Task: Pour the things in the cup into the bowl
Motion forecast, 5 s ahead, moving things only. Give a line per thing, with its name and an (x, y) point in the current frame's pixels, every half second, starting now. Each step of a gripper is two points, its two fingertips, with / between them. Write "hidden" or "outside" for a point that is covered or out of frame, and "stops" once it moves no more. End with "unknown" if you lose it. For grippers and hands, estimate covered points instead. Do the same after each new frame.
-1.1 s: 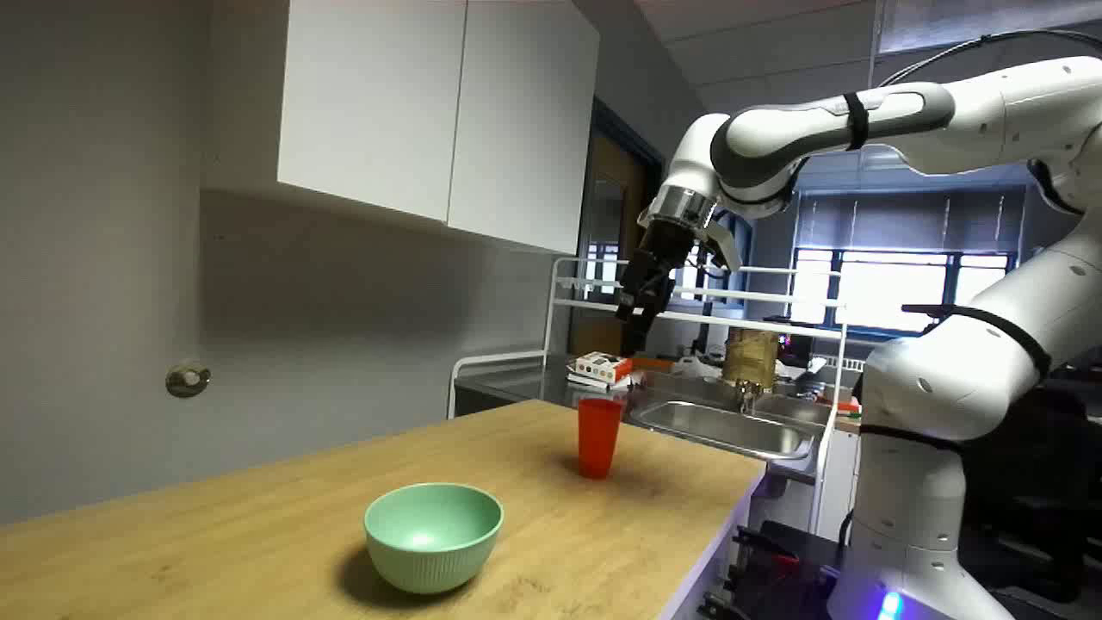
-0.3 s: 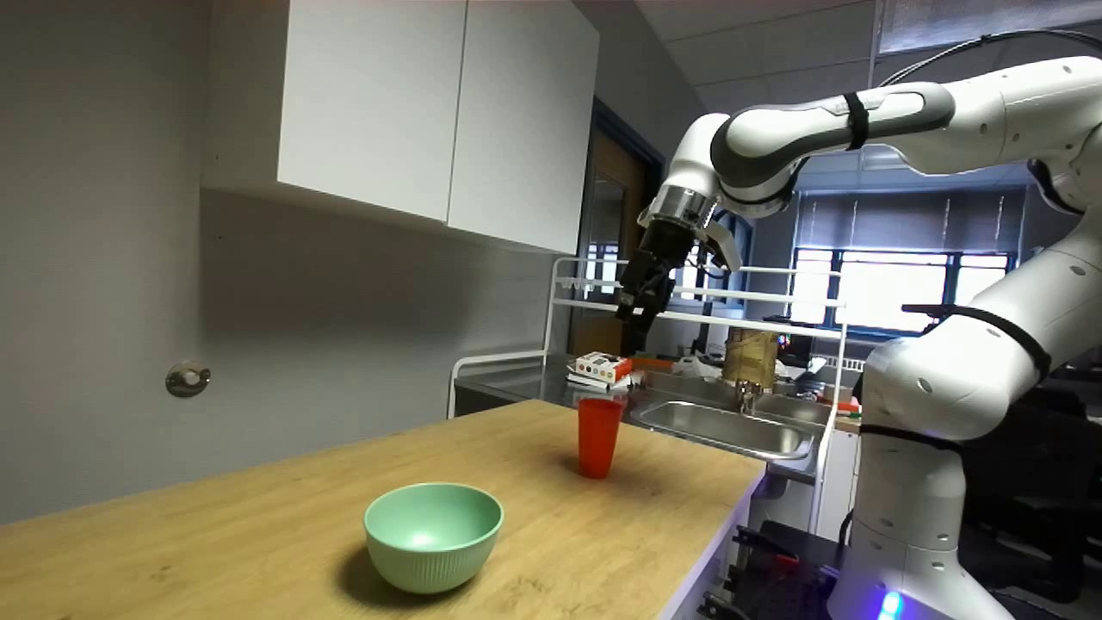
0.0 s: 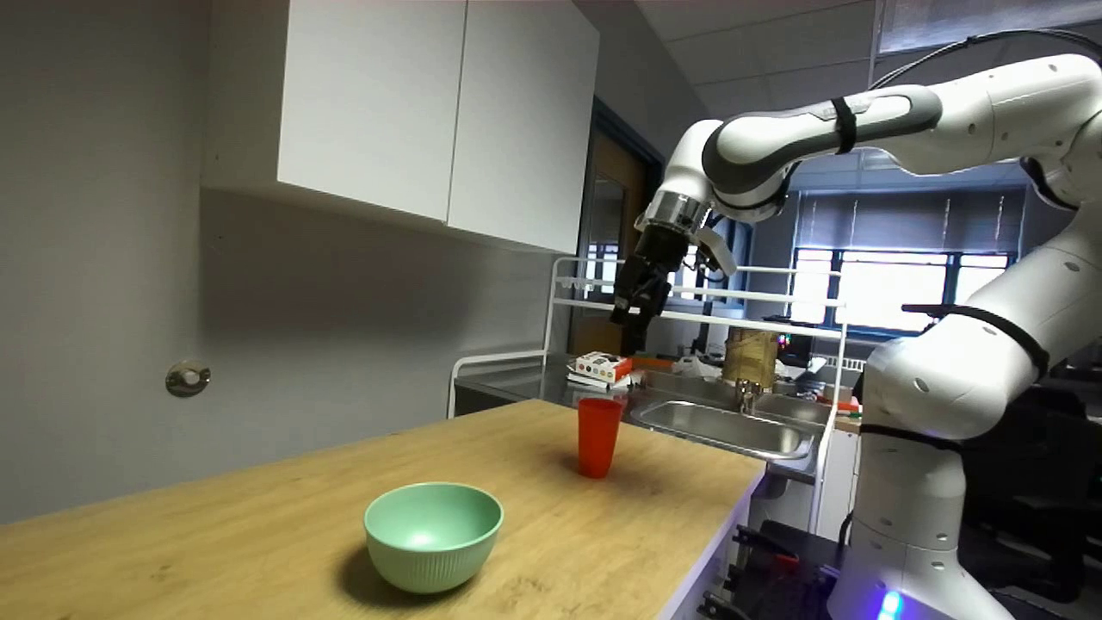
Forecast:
red plastic cup: (598, 436) (598, 436) (598, 436) (598, 436) (594, 432) (581, 426) (561, 418) (542, 410) (529, 424) (509, 443) (479, 450)
gripper: (634, 335)/(615, 325) (621, 353)/(595, 344) (629, 377)/(599, 369) (633, 403)/(600, 397) (624, 417)/(602, 414) (607, 413)/(605, 413) (583, 396)/(582, 396) (559, 388)/(558, 388) (543, 395)/(542, 396) (521, 413)/(520, 415) (490, 422)/(489, 424)

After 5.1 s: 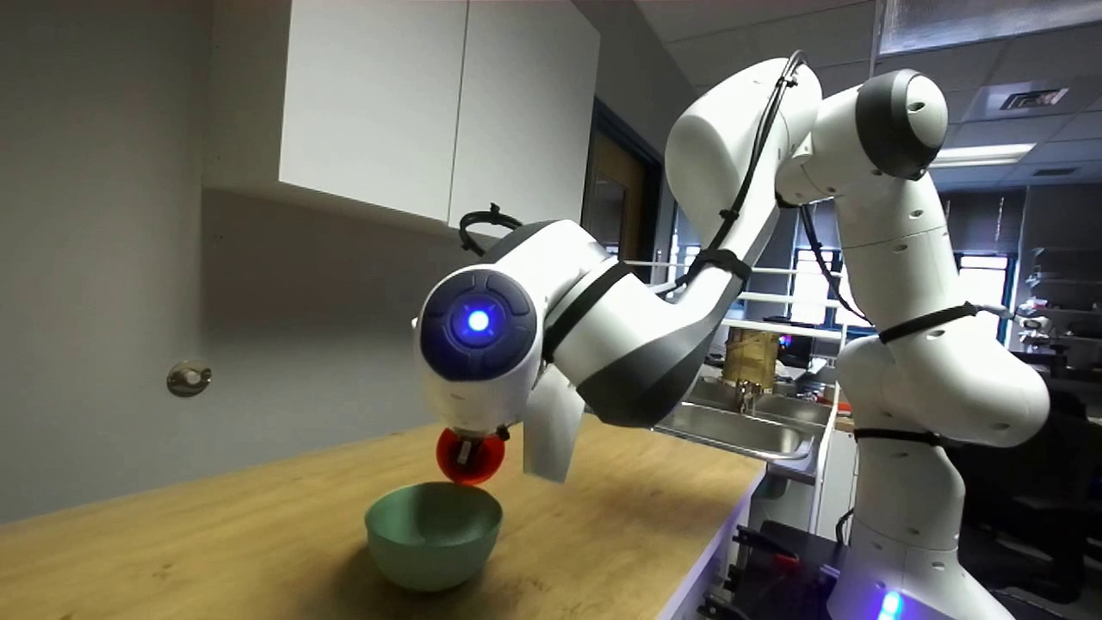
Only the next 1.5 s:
red plastic cup: (470, 451) (452, 414) (445, 389) (444, 372)
gripper: (480, 418)/(479, 420) (458, 376)/(457, 379) (457, 360)/(456, 362) (459, 346)/(458, 348)

